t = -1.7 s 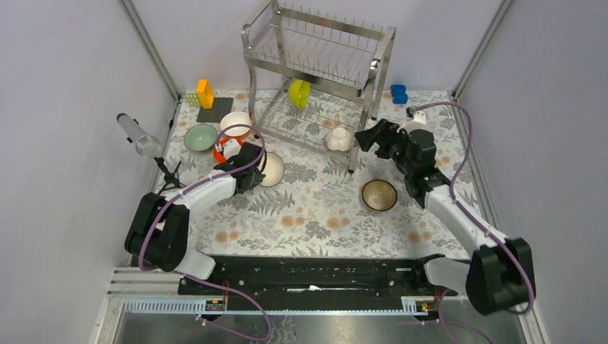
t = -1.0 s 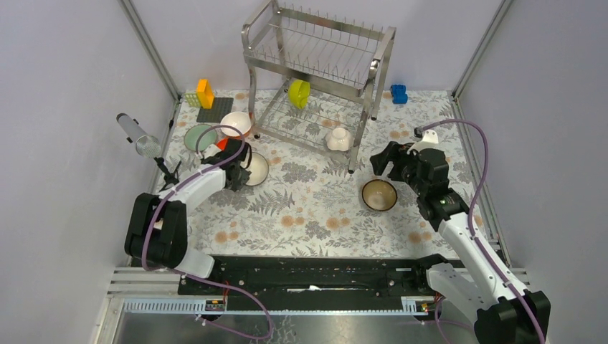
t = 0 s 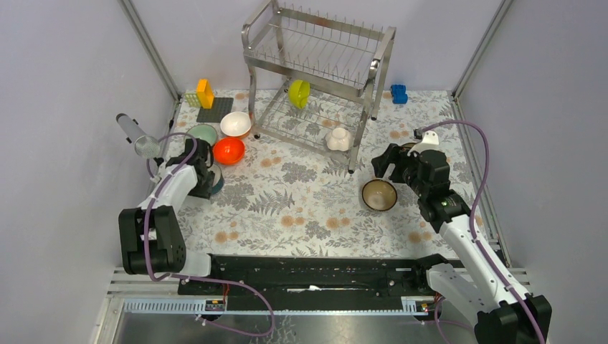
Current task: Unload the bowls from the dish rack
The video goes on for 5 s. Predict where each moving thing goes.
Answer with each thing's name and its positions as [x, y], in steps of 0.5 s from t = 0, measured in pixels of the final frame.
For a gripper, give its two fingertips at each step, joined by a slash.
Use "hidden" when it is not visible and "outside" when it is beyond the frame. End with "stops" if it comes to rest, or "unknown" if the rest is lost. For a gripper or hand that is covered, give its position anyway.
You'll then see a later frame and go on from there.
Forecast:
yellow-green bowl: [299, 93] [299, 93] [299, 93] [299, 93] [299, 93] [299, 93] [299, 92] [299, 92] [298, 93] [296, 95] [285, 97]
grey microphone on black tripod: [149, 153] [111, 185] [105, 196] stops
robot's left gripper: [207, 195]/[209, 187] [220, 188]/[224, 177] [238, 188]/[244, 180] [251, 183]/[259, 177] [245, 180]/[253, 176] [240, 185]/[248, 181] [245, 183]/[253, 180] stops
robot's right gripper: [373, 160]/[396, 162] [370, 162]/[390, 163] [354, 165]/[372, 164] [322, 174]/[337, 172] [288, 151]/[298, 154] [267, 130]/[276, 134] [285, 103]/[297, 110] [289, 91]/[303, 96] [293, 92]/[293, 92] [288, 92]/[288, 92] [280, 95]/[280, 95]

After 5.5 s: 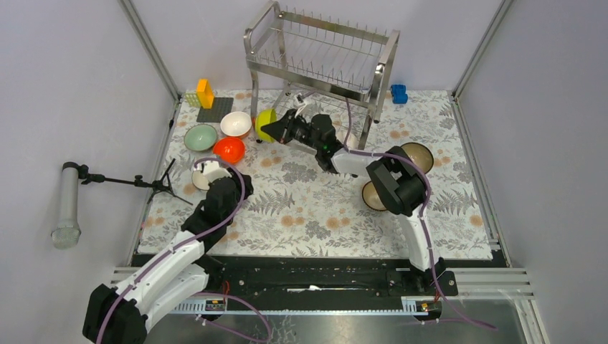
yellow-green bowl: [266, 124] [251, 141] [233, 139] [233, 147] [244, 171] [249, 175] [249, 174] [251, 174] [251, 174] [252, 174] [251, 167]
robot's left gripper: [240, 180]/[248, 176] [221, 186]/[228, 179] [206, 198]/[211, 189] [196, 208]/[200, 198] [195, 207]/[198, 197] [196, 206]/[200, 197] [211, 192]/[216, 185] [231, 184]/[245, 172] [235, 191]/[245, 179] [238, 188]/[243, 182] [239, 182]/[239, 182]
robot's right gripper: [262, 127]/[262, 127] [246, 149]/[246, 149] [232, 149]/[232, 149] [230, 157]/[231, 156] [221, 168]/[223, 157] [236, 174]/[241, 162] [251, 171]/[267, 159] [294, 171]/[315, 161] [321, 179]/[347, 167] [331, 185]/[357, 170] [334, 187]/[360, 172]

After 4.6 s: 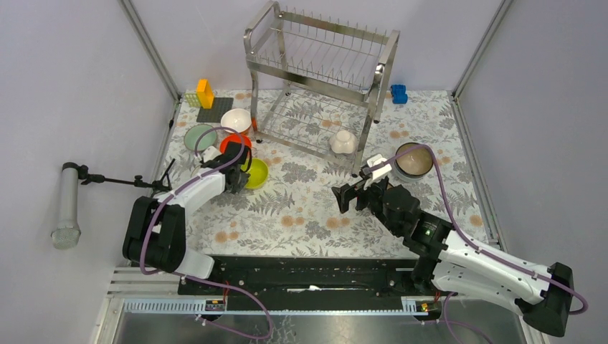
yellow-green bowl: [252, 174] [251, 164] [238, 145] stops
small white scalloped bowl with patterned inside: [344, 143] [344, 143] [344, 143] [344, 143] [344, 143] [344, 143] [344, 143] [344, 143] [346, 139] [346, 134] [348, 130]
robot's left gripper: [240, 185]/[241, 184] [237, 176]/[237, 176] [226, 158]/[226, 158] [220, 153]/[220, 153] [224, 151]/[225, 150] [224, 151]/[227, 145] [238, 154]/[243, 148] [251, 178]/[256, 173] [261, 181]/[266, 177] [265, 176]/[272, 173] [265, 176]/[272, 174]
robot's right gripper: [333, 187]/[358, 172] [334, 187]/[360, 172] [334, 187]/[360, 172] [333, 188]/[359, 173] [333, 188]/[359, 173] [324, 187]/[350, 172] [305, 172]/[330, 162] [296, 149]/[312, 149] [317, 135]/[338, 137] [331, 134]/[354, 135] [332, 136]/[353, 136]

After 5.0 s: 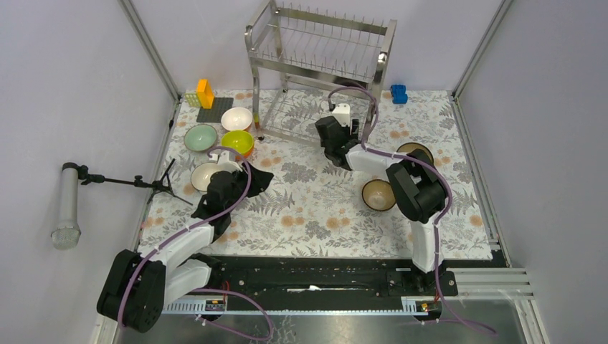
small white scalloped bowl with patterned inside: [348, 129] [348, 129] [348, 129] [348, 129] hidden hidden hidden hidden hidden hidden [334, 127]
robot's right gripper: [331, 136]/[351, 136] [319, 134]/[341, 133] [329, 124]/[348, 122] [326, 128]/[338, 126] [316, 136]/[325, 134] [305, 141]/[321, 135] [325, 138]/[344, 133] [332, 132]/[350, 130] [333, 134]/[341, 133] [338, 127]/[338, 127] [327, 126]/[327, 126]

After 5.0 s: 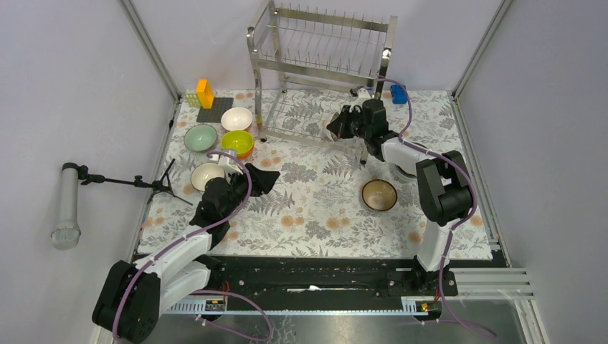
small white scalloped bowl with patterned inside: [334, 127] [320, 133] [319, 147] [331, 164] [343, 171] [354, 174] stops
robot's left gripper: [268, 172]/[279, 172] [268, 172]/[279, 172] [268, 172]/[279, 172] [268, 172]/[279, 172] [268, 172]/[279, 172] [268, 172]/[279, 172] [268, 172]/[279, 172] [267, 172]/[278, 172] [249, 169]/[269, 167] [224, 168]/[250, 165] [202, 174]/[229, 169]
robot's right gripper: [329, 126]/[329, 126] [319, 129]/[319, 129] [308, 154]/[308, 154] [318, 167]/[318, 167] [333, 178]/[333, 178] [342, 175]/[351, 173] [343, 163]/[358, 159] [385, 167]/[415, 172] [397, 167]/[425, 171] stops

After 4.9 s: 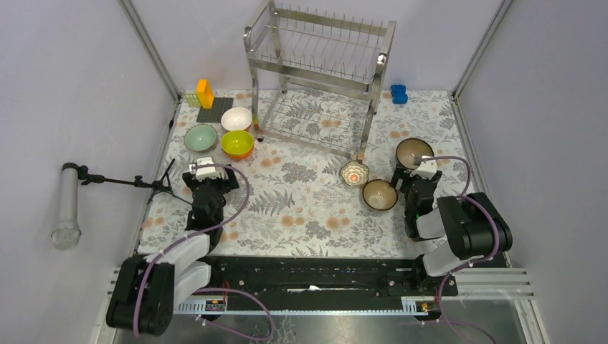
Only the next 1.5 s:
robot's left gripper: [203, 172]/[229, 167] [203, 170]/[229, 167] [216, 168]/[241, 168] [215, 165]/[239, 164]

